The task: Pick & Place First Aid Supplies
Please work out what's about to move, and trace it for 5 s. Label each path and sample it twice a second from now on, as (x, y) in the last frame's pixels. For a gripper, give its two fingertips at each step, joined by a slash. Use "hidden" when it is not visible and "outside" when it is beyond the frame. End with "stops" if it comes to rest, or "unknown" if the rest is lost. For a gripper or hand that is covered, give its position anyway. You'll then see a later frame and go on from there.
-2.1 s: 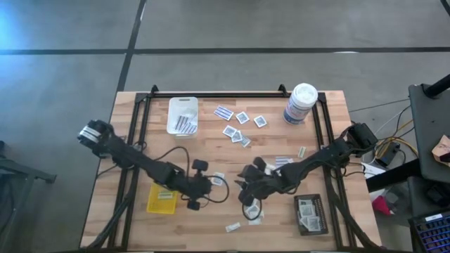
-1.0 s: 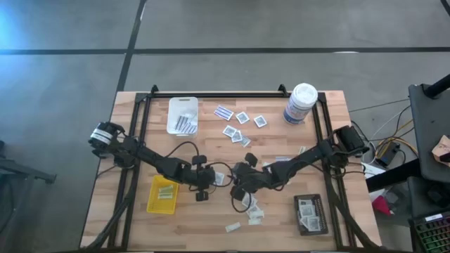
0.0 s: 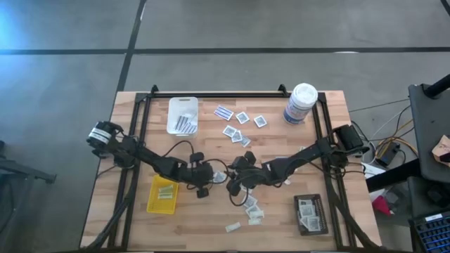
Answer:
robot's right gripper: (224, 171)/(227, 167) (224, 171)/(227, 167) (224, 170)/(227, 166) (225, 173)/(228, 169) (231, 172)/(235, 170) (226, 166)/(229, 163) (224, 170)/(228, 168) (223, 176)/(227, 173) (224, 182)/(227, 180) (224, 182)/(225, 181) (223, 182)/(223, 182)

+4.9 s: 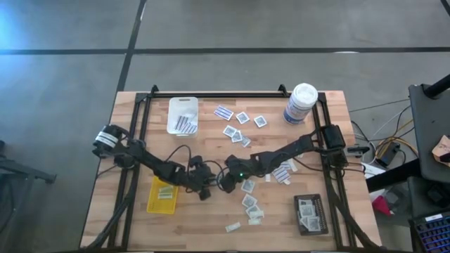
square white wipe packet: (222, 179) (227, 182) (232, 189) (251, 189) (273, 191) (292, 202) (303, 207) (304, 207) (306, 208) stops
robot's right gripper: (223, 182)/(223, 182) (227, 185)/(227, 185) (234, 189)/(234, 189) (253, 189)/(253, 189) (277, 192)/(277, 192) (297, 206)/(297, 206) (310, 213)/(310, 213) (312, 215)/(313, 213) (308, 205)/(312, 202) (286, 183)/(289, 180) (276, 171)/(278, 169)

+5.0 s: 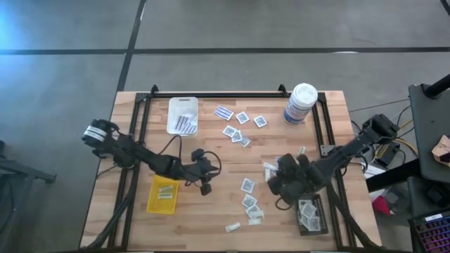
small wrapped bandage: (270, 167) (270, 167) (270, 167) (269, 167) (258, 169) hidden hidden hidden hidden hidden hidden
robot's left gripper: (219, 169)/(220, 173) (220, 172)/(221, 175) (219, 173)/(220, 176) (219, 173)/(220, 176) (220, 171)/(221, 175) (225, 175)/(225, 179) (233, 179)/(233, 183) (237, 178)/(236, 182) (237, 179)/(236, 182) (233, 180)/(232, 183) (230, 186)/(228, 189)
robot's right gripper: (276, 171)/(278, 169) (269, 169)/(270, 168) (269, 166)/(269, 166) (268, 168)/(268, 168) (258, 171)/(258, 171) (243, 171)/(243, 171) (239, 170)/(239, 170) (238, 171)/(238, 171) (239, 172)/(239, 172) (233, 176)/(233, 176) (233, 175)/(233, 175)

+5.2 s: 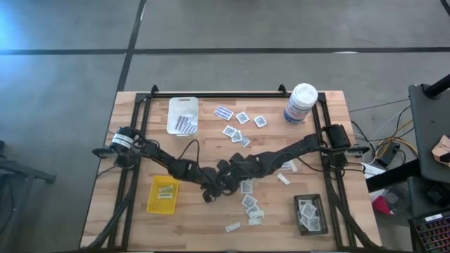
robot's left gripper: (230, 185)/(228, 187) (229, 183)/(227, 185) (228, 181)/(226, 183) (226, 182)/(226, 182) (225, 181)/(225, 181) (229, 178)/(229, 178) (231, 178)/(231, 178) (231, 175)/(231, 175) (227, 173)/(227, 173) stops
robot's right gripper: (232, 176)/(232, 176) (231, 177)/(231, 177) (230, 177)/(230, 177) (230, 177)/(230, 177) (233, 177)/(233, 177) (239, 190)/(239, 190) (239, 192)/(239, 192) (237, 190)/(237, 190) (238, 189)/(238, 189) (239, 188)/(237, 184) (238, 186)/(236, 182)

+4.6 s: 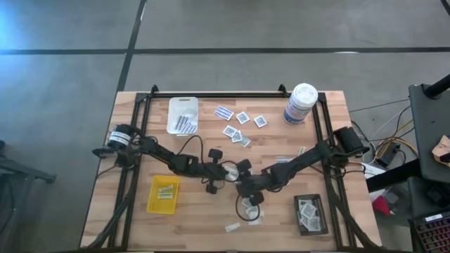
robot's left gripper: (224, 173)/(224, 173) (224, 173)/(224, 173) (223, 175)/(223, 175) (222, 175)/(222, 175) (225, 174)/(225, 174) (225, 172)/(225, 177) (230, 170)/(230, 176) (234, 179)/(233, 185) (236, 179)/(235, 186) (234, 182)/(234, 183) (232, 183)/(232, 183)
robot's right gripper: (238, 186)/(236, 182) (237, 184)/(236, 181) (235, 179)/(234, 176) (234, 178)/(233, 177) (233, 179)/(233, 179) (238, 177)/(238, 177) (246, 181)/(246, 181) (246, 182)/(246, 182) (239, 184)/(239, 184) stops

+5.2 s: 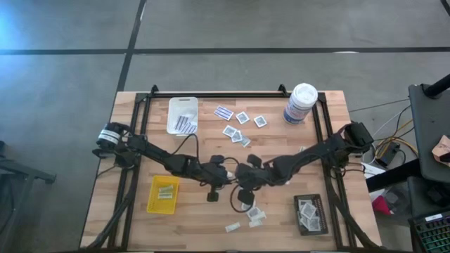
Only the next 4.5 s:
small wrapped bandage: hidden (211, 184) (200, 185) hidden hidden hidden hidden hidden hidden (169, 190)
robot's left gripper: (232, 183)/(232, 183) (217, 178)/(217, 178) (195, 182)/(195, 182) (168, 186)/(168, 186) (167, 196)/(167, 196) (166, 196)/(166, 196) (163, 197)/(163, 197) (160, 196)/(162, 201) stops

